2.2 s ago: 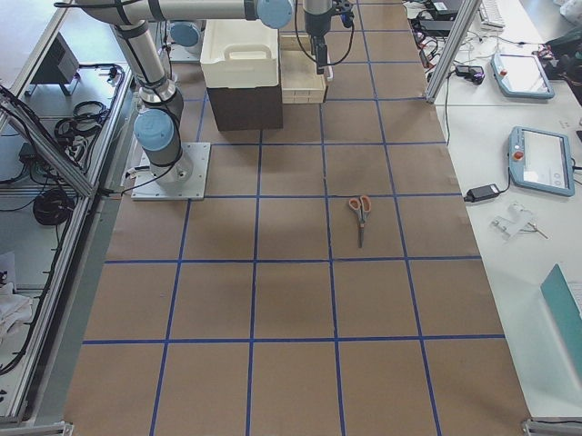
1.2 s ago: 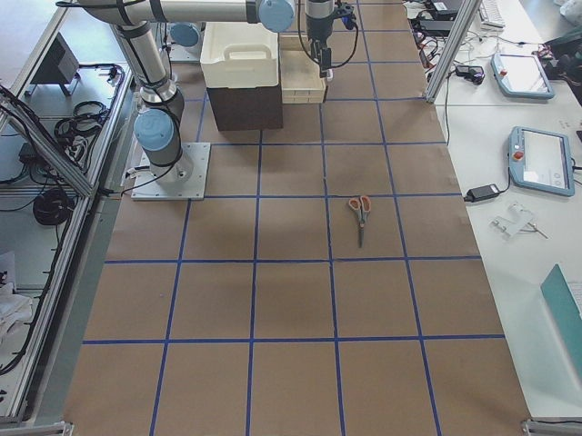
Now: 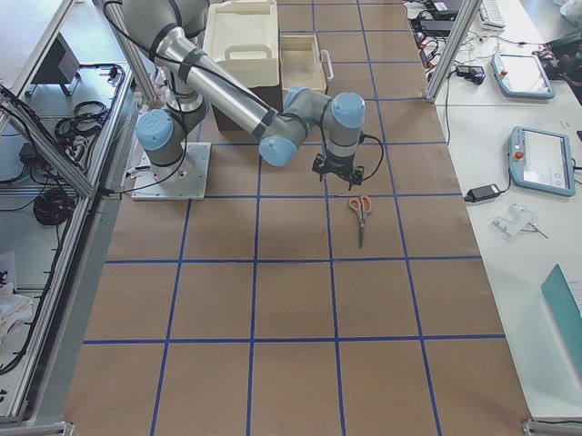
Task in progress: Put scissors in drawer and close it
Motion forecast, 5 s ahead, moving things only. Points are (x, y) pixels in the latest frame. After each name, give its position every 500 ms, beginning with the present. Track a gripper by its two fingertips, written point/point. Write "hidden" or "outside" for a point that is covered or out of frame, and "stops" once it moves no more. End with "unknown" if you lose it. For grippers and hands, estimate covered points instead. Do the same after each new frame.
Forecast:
orange-handled scissors: (360, 214) (360, 214) (360, 214) (360, 214) (360, 214) (361, 214) (357, 193) (350, 151) (343, 110) (334, 81) (322, 63)
robot's right gripper: (323, 180)/(349, 188) (349, 219)/(375, 223) (350, 221)/(374, 225) (349, 216)/(371, 220) (350, 218)/(369, 220) (355, 219)/(364, 220) (359, 210)/(369, 210) (356, 161)/(366, 161) (335, 103)/(345, 103) (318, 66)/(327, 65) (308, 56)/(316, 55)

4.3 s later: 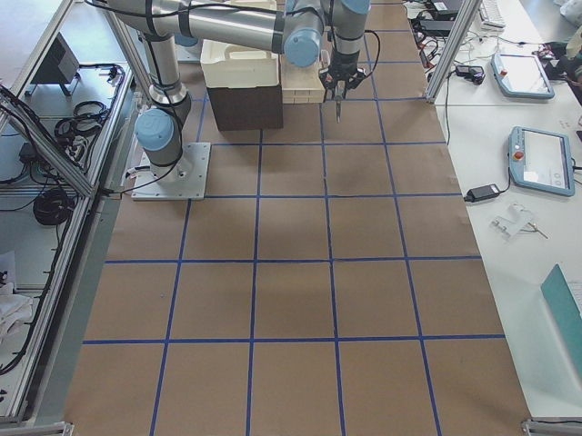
orange-handled scissors: (339, 89) (328, 72) (316, 54) (310, 48) (308, 51) (304, 54) (301, 58) (299, 64) stops
robot's right gripper: (326, 79)/(335, 79) (311, 60)/(319, 59) (306, 54)/(314, 54) (305, 57)/(312, 57) (301, 59)/(309, 59) (299, 60)/(307, 60) (296, 62)/(304, 62) (294, 62)/(305, 62) (289, 59)/(311, 59) (298, 47)/(322, 47) (307, 41)/(329, 47)

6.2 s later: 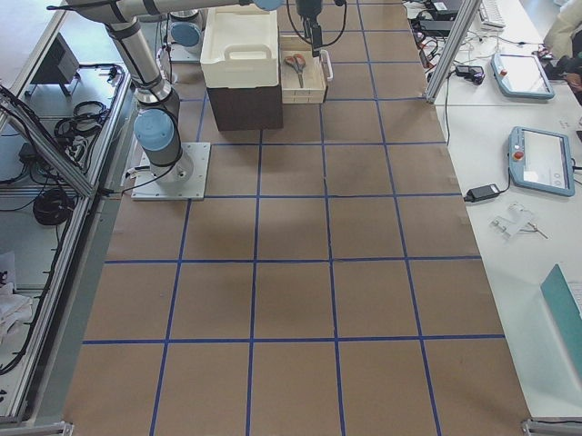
robot's left gripper: outside outside/(338, 5) (341, 24)/(346, 35) (341, 49)/(347, 61) (335, 58)/(341, 71) (332, 55)/(337, 69) (326, 51)/(332, 64) (324, 48)/(329, 62) (320, 46)/(325, 60) (317, 46)/(322, 60) (315, 45)/(320, 59)

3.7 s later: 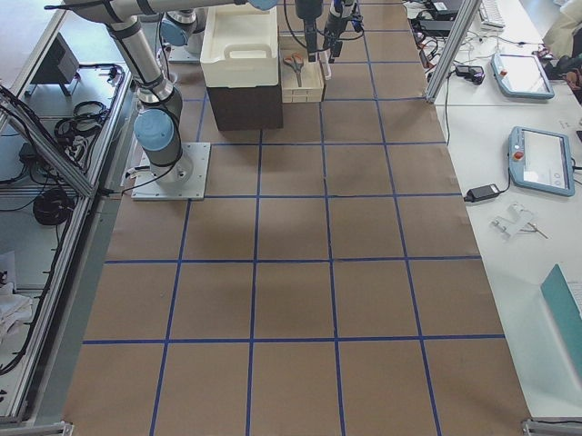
orange-handled scissors: (296, 67) (293, 67) (290, 67) (288, 67) (288, 67) (287, 67) (284, 67) (279, 67) hidden hidden hidden
wooden drawer with white handle: (300, 69) (297, 69) (294, 69) (292, 69) (292, 69) (291, 69) (288, 69) (283, 69) (278, 69) (275, 69) (271, 69)
robot's left gripper: (322, 47)/(328, 61) (318, 46)/(324, 60) (316, 45)/(322, 59) (315, 44)/(321, 58) (326, 45)/(333, 58) (318, 52)/(324, 66) (311, 50)/(317, 64) (306, 50)/(311, 65) (301, 50)/(307, 66) (296, 49)/(302, 65) (290, 49)/(296, 65)

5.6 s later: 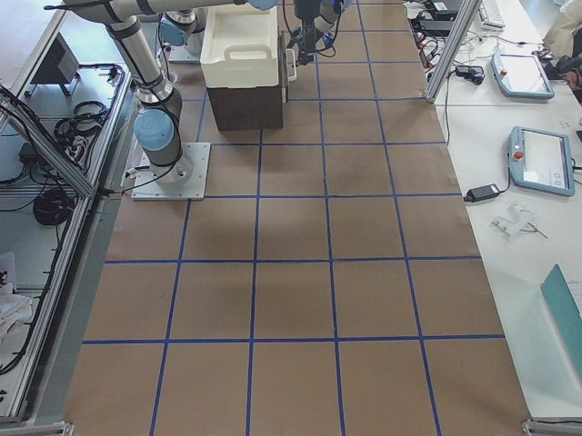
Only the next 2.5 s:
robot's left gripper: (286, 49)/(291, 66) (282, 47)/(288, 64) (287, 47)/(293, 64) (307, 41)/(315, 55) (325, 17)/(332, 28) outside/(339, 2)

